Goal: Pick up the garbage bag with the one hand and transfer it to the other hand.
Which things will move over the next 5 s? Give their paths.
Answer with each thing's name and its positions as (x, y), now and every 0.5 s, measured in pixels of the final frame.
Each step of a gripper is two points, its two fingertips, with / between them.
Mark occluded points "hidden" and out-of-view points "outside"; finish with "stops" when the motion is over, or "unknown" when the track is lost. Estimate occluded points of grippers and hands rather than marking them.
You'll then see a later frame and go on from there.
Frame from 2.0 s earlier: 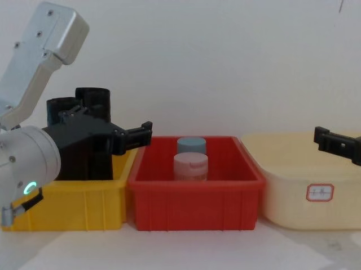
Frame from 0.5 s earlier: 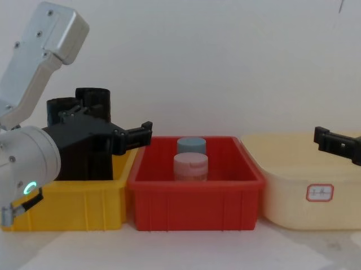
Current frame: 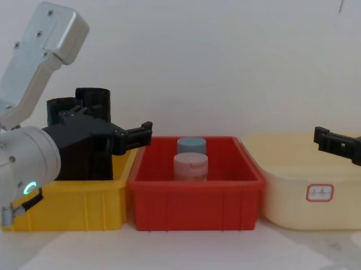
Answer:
black garbage bag roll: (69, 153) (69, 153) (69, 153) (69, 153) (69, 153) (69, 153) (69, 153) (69, 153) (69, 153) (68, 150) (70, 134)
robot's left gripper: (104, 107)/(151, 126) (104, 107)/(151, 126) (95, 112)/(144, 131) (74, 121)/(126, 140) (46, 121)/(100, 139) (23, 125)/(76, 141) (20, 128)/(69, 140) (37, 125)/(81, 135) (58, 124)/(95, 132) (72, 123)/(92, 126) (76, 107)/(92, 111)

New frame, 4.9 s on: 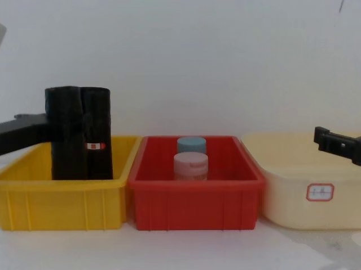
black garbage bag roll: (68, 142) (86, 102) (123, 67) (165, 59) (201, 57) (236, 57) (260, 59) (267, 61) stops
robot's left gripper: (74, 114)/(91, 117) (96, 67)/(110, 72) (139, 34)/(152, 39) (181, 27)/(193, 31) (217, 27)/(229, 31) (256, 23)/(267, 28) (280, 24)/(291, 28) (285, 25)/(296, 29) stops
robot's right gripper: (316, 132)/outside (316, 132)/outside (316, 132)/outside (316, 132)/outside (316, 132)/outside (316, 132)/outside (316, 132)/outside (316, 132)/outside (309, 138)/(360, 128) (274, 132)/(324, 120) (261, 110)/(311, 103)

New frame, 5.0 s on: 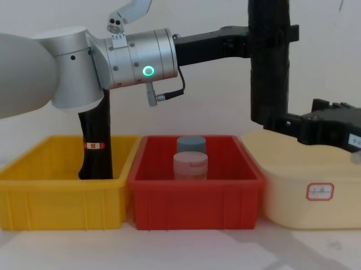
robot's right gripper: (261, 110)/(311, 103) (259, 103)/(309, 96) (260, 106)/(310, 99) (262, 111)/(310, 103) (260, 112)/(308, 104) (258, 112)/(305, 104) (256, 109)/(303, 102) (252, 106)/(298, 99) (246, 103)/(292, 96) (240, 98)/(286, 92) (243, 96)/(277, 91)

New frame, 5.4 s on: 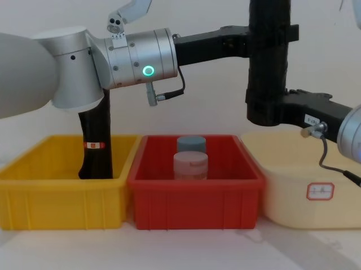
black garbage bag roll: (268, 61) (275, 57) (283, 53) (303, 87) (324, 121) (345, 155) stops
robot's left gripper: (288, 26)/(299, 30) (286, 25)/(302, 30) (280, 24)/(308, 33) (280, 24)/(308, 33) (280, 24)/(308, 33) (279, 22)/(307, 32) (246, 25)/(276, 35) (195, 39)/(228, 49) (149, 57)/(184, 66) (126, 62)/(162, 70) (117, 64)/(154, 71)
robot's right gripper: (249, 93)/(273, 90) (252, 89)/(276, 85) (262, 84)/(286, 81) (291, 80)/(316, 78) (318, 88)/(348, 86) (319, 92)/outside (318, 60)/outside (288, 39)/(339, 37) (242, 67)/(290, 61) (208, 94)/(255, 85) (176, 123)/(222, 111)

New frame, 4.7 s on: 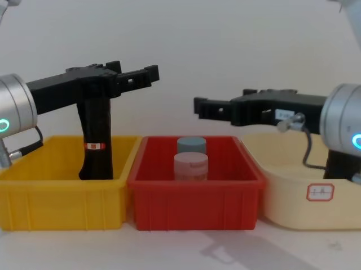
small jar with pink lid: (191, 182) (191, 182) (191, 182) (191, 182) (191, 182) (191, 182) (191, 181) (192, 178) (192, 175) (202, 139) (244, 99)
robot's left gripper: (121, 63)/(157, 70) (116, 64)/(152, 71) stops
robot's right gripper: (195, 105)/(242, 94) (168, 132)/(213, 120) (161, 142)/(205, 130) (162, 149)/(204, 136) (163, 153)/(204, 139) (165, 158)/(205, 143) (168, 160)/(208, 145) (169, 170)/(206, 155) (173, 166)/(199, 156) (182, 126)/(209, 120) (229, 75)/(257, 72)

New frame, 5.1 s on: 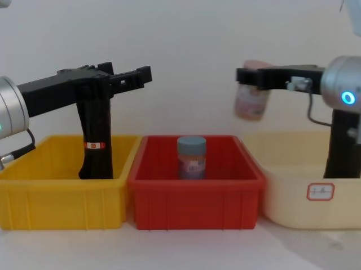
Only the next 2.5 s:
black garbage bag roll: (344, 155) (344, 156) (344, 158) (340, 157) (316, 165) (299, 171)
small jar with pink lid: (253, 91) (286, 119) (279, 157) (269, 168) stops
robot's right gripper: (238, 73)/(266, 70) (274, 93)/(303, 86) (269, 115)/(310, 104) (258, 111)/(301, 101) (238, 104)/(282, 95) (224, 94)/(270, 87)

